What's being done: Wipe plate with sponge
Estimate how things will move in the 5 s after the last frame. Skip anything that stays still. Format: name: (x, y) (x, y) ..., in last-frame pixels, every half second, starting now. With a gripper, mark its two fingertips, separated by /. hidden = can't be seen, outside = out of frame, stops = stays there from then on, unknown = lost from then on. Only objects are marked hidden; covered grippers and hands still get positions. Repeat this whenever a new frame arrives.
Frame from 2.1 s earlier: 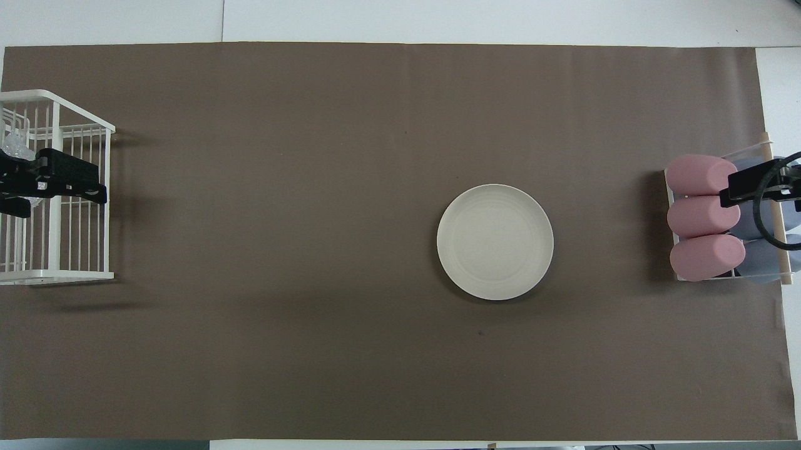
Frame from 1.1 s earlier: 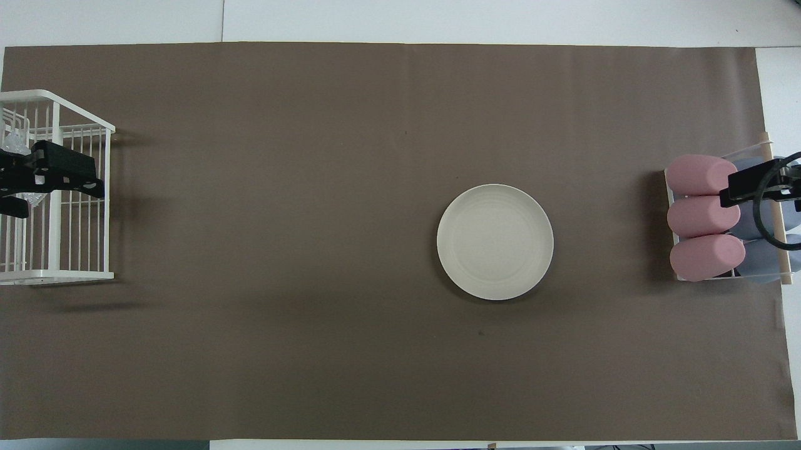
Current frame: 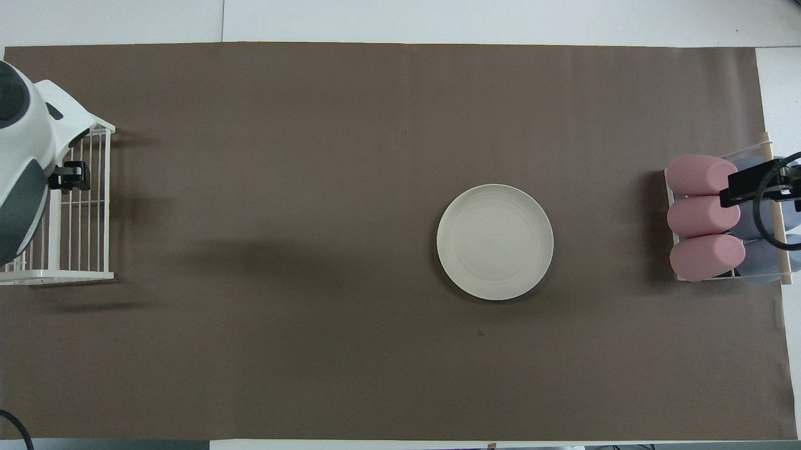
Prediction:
silver mesh sponge: hidden hidden hidden hidden hidden hidden hidden hidden (82, 171) (175, 170) (253, 193)
robot's left gripper: (56, 186)/outside (74, 182)/(6, 165) (67, 181)/outside (54, 178)/(5, 165) (30, 171)/(27, 170) (28, 169)/(25, 168) outside outside (75, 168)/(72, 169) (161, 153)/(159, 156) (239, 186)/(239, 188)
robot's right gripper: (796, 202)/(726, 199) outside/(747, 179) (745, 221)/(690, 174) (695, 231)/(673, 167) (692, 245)/(672, 181) (691, 245)/(672, 181) (660, 258)/(635, 195) (650, 244)/(641, 177) (591, 225)/(575, 162) (516, 187)/(506, 130) (478, 196)/(467, 138)

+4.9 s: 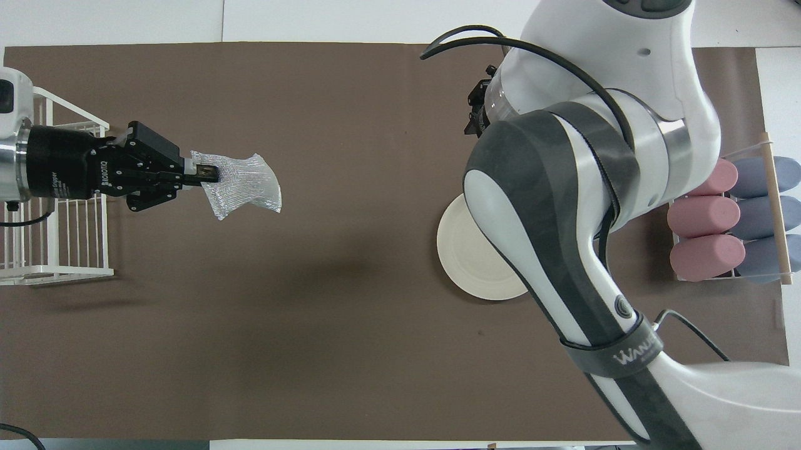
silver mesh sponge: (237, 184) (308, 220) (347, 223) (349, 223) (349, 224) (349, 225) (361, 217) (410, 201) (475, 202) (480, 243) (500, 235)
robot's left gripper: (223, 178)/(223, 180) (308, 221)/(308, 223) (324, 216)/(324, 217) (328, 215)/(328, 217) (328, 216)/(328, 217) (329, 217)/(329, 219) (335, 219)/(336, 221) (339, 205)/(339, 230) (322, 197)/(309, 228) (276, 198)/(238, 223) (190, 207)/(130, 218)
robot's right gripper: (479, 196)/(467, 138) (457, 209)/(443, 151) (413, 229)/(399, 170) (382, 248)/(365, 188) (374, 245)/(358, 186) (366, 242)/(356, 208) (372, 220)/(370, 212) (449, 188)/(449, 181) (485, 225)/(484, 220) (486, 252)/(486, 247) (513, 242)/(512, 237)

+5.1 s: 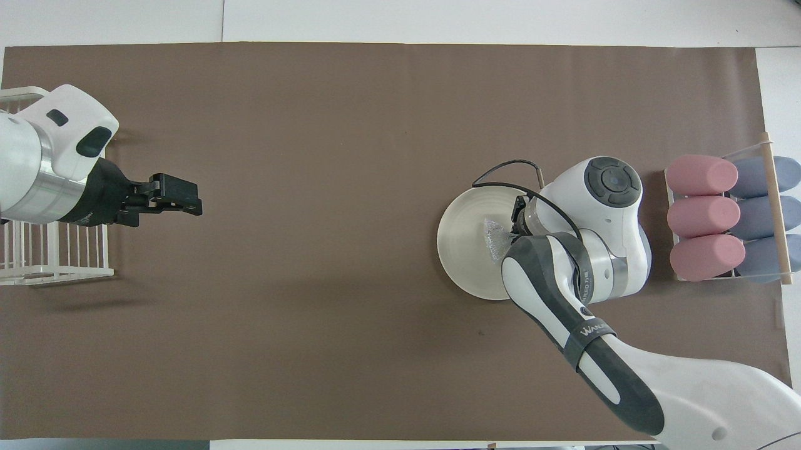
silver mesh sponge: (503, 234) (482, 229) (449, 226) (459, 230) (502, 230) (505, 231) (463, 230) (450, 228) (449, 229) (453, 217) (440, 226)
robot's left gripper: (175, 206)/(112, 216) (111, 192)/(37, 205) (114, 197)/(44, 210) (120, 196)/(51, 210) (118, 195)/(48, 208) (115, 193)/(45, 206) (113, 195)/(43, 208) (114, 195)/(44, 208) (128, 198)/(62, 212) (246, 191)/(206, 214) (323, 195)/(306, 219)
robot's right gripper: (515, 241)/(514, 236) (493, 234)/(493, 229) (455, 232)/(456, 227) (473, 234)/(473, 230) (519, 232)/(518, 228) (509, 235)/(508, 230) (466, 234)/(466, 229) (456, 234)/(456, 229) (459, 234)/(458, 229) (466, 220)/(466, 214) (452, 231)/(452, 224)

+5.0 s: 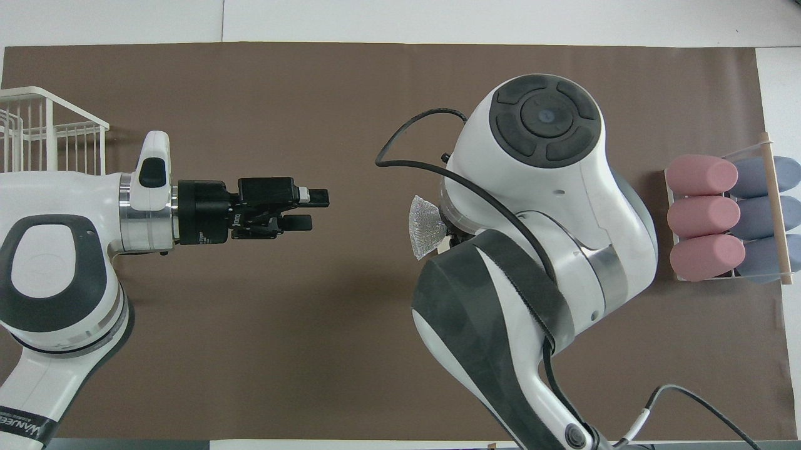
silver mesh sponge: (439, 226) (441, 229) (441, 229) (441, 228) (443, 228) (436, 228) (385, 217) (324, 204) (202, 196) hidden hidden
robot's left gripper: (324, 196)/(308, 220) (390, 202)/(380, 223) (425, 218)/(413, 238) (429, 225)/(426, 229) (429, 227)/(428, 228) (425, 228)/(424, 229) (368, 215)/(366, 216) (297, 199)/(295, 200) (186, 192)/(183, 193) (31, 160)/(27, 160) outside
robot's right gripper: (453, 231)/(452, 225) (455, 234)/(454, 227) (454, 233)/(454, 226) (455, 232)/(455, 226) (456, 232)/(455, 225) (482, 241)/(472, 189) (592, 212)/(551, 161) (687, 210)/(629, 178) (770, 220)/(703, 204) (770, 223)/(702, 212) (788, 241)/(717, 231)

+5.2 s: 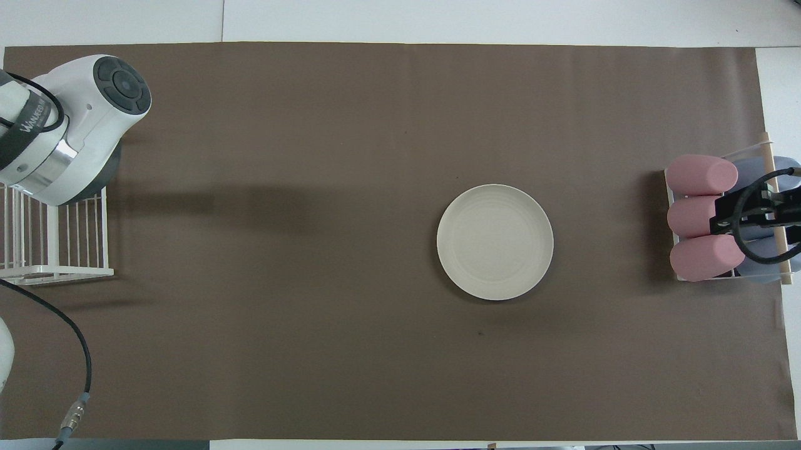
robot's left gripper: outside (6, 143)/(2, 142) (26, 137)/(23, 137) (48, 135)/(26, 132) (74, 135)/(9, 126) (89, 119)/(20, 125) (71, 117)/(3, 137) (77, 183)/(6, 196) (97, 189)/(30, 200) (91, 200)/(22, 211) (92, 200)/(23, 212)
robot's right gripper: (788, 235)/(716, 226) outside/(732, 213) outside/(735, 210) outside/(735, 211) outside/(729, 210) stops

